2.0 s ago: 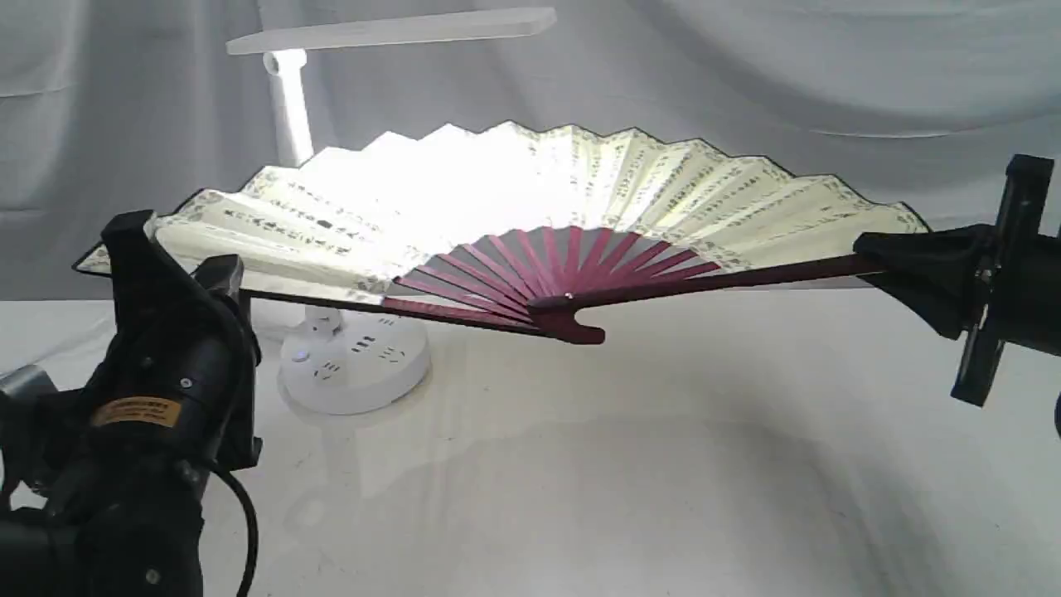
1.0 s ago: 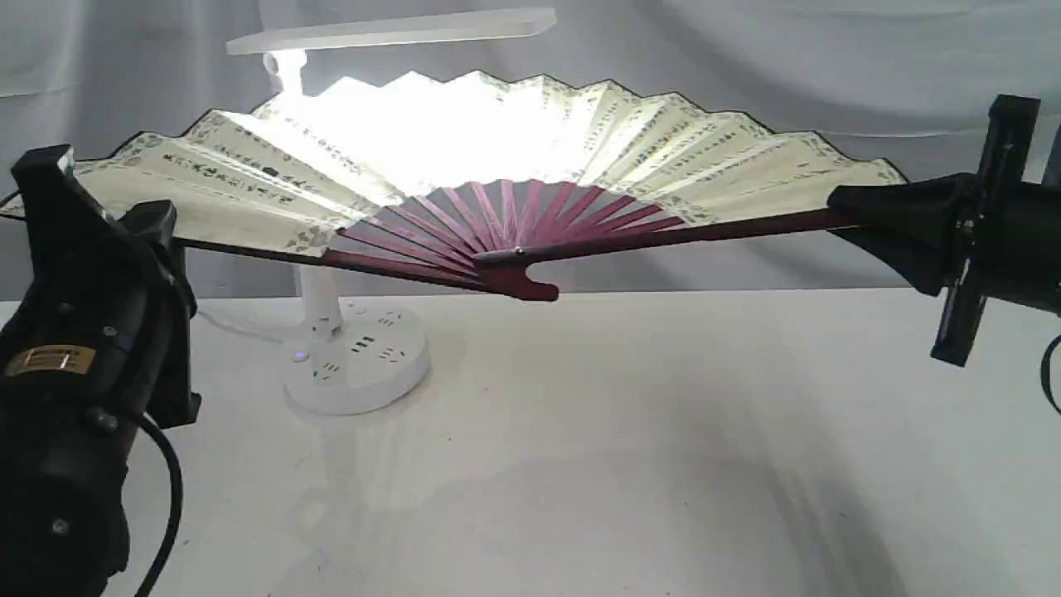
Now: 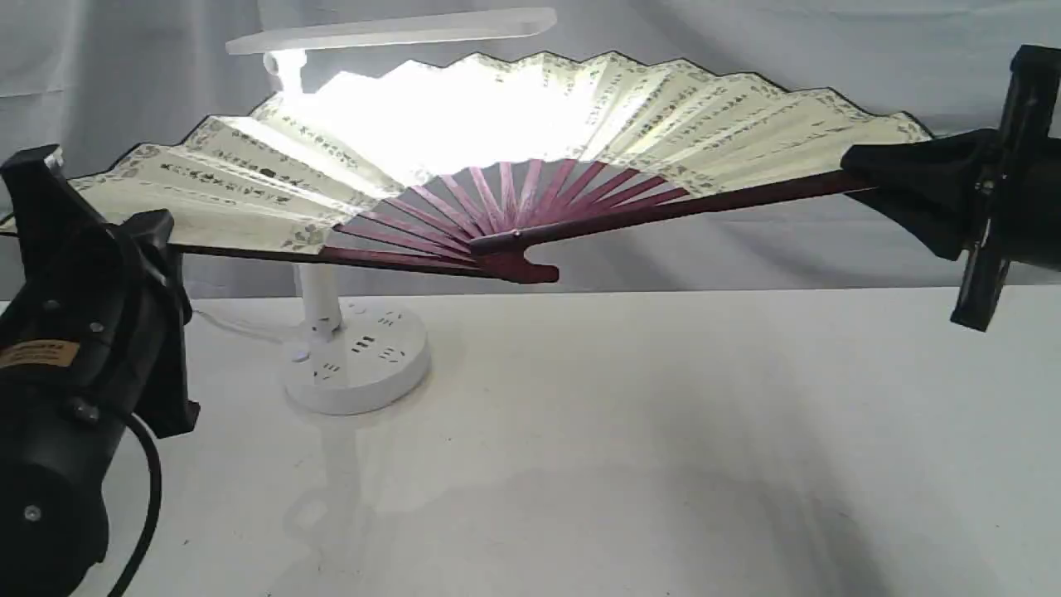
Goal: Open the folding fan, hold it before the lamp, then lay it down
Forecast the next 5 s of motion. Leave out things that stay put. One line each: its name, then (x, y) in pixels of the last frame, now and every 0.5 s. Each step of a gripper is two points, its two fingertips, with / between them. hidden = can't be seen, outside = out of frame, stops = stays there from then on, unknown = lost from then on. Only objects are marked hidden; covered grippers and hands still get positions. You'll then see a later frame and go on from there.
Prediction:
paper folding fan: (479, 164) (479, 164) (479, 164) (479, 164) (479, 164) (480, 173) (484, 223) (485, 287) (513, 321) (544, 373) (613, 405)
robot's left gripper: (156, 224)/(154, 220) (156, 226)/(154, 222) (156, 226)/(154, 222) (155, 225)/(153, 221) (155, 225)/(153, 221) (155, 225)/(153, 221) (164, 302)/(162, 298) (185, 337)/(183, 333) (223, 370)/(222, 366) (280, 415)/(280, 411) (347, 429)/(346, 425)
robot's right gripper: (848, 163)/(847, 177) (848, 163)/(847, 177) (848, 163)/(847, 177) (848, 163)/(847, 177) (848, 163)/(847, 177) (848, 163)/(847, 177) (844, 207)/(843, 220) (841, 269)/(841, 282) (847, 295)/(849, 307) (852, 344)/(855, 356) (910, 402)/(913, 414)

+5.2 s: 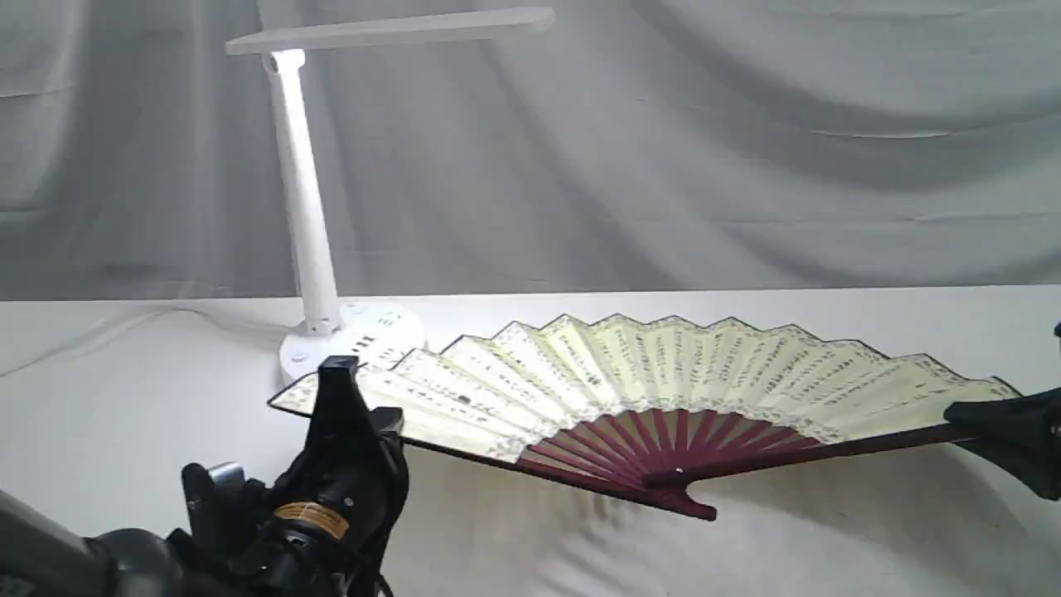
paper folding fan: (652, 410) (666, 423) (674, 427) (682, 435) (690, 445) stops
robot's left gripper: (392, 424)/(392, 421) (429, 435)/(429, 432) (441, 429)/(439, 408) (462, 444)/(455, 382) (457, 483)/(468, 413) (429, 500)/(461, 435) (401, 542)/(454, 489) (327, 554)/(390, 528) (161, 570)/(161, 570) (38, 581)/(38, 581) (37, 576)/(37, 576)
robot's right gripper: (942, 414)/(943, 427) (946, 460)/(947, 472) (939, 454)/(940, 473) (939, 442)/(946, 503) (982, 435)/(1013, 497) (1004, 490)/(1050, 555) (991, 462)/(1040, 523) (853, 495)/(914, 527) (888, 526)/(952, 535) (1042, 510)/outside (1039, 515)/(1039, 515)

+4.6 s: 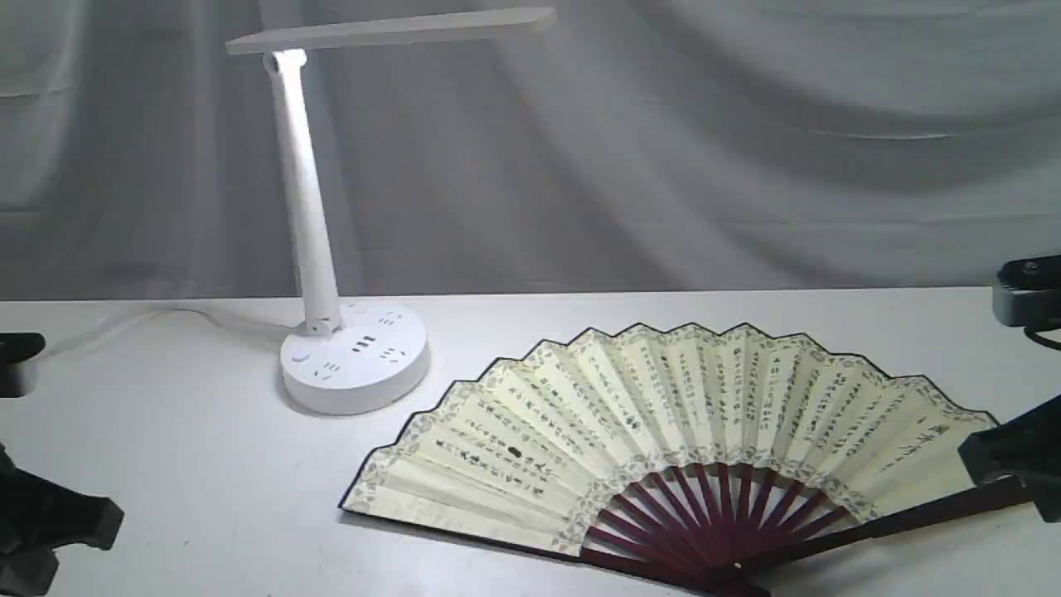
robot's left gripper: (40, 578)/(40, 578) (37, 575)/(38, 575) (42, 565)/(42, 565) (21, 510)/(22, 510) outside outside outside outside outside outside outside
robot's right gripper: (1049, 509)/outside (1023, 514)/(1023, 514) (1026, 501)/(1026, 501) outside outside outside outside outside outside outside outside

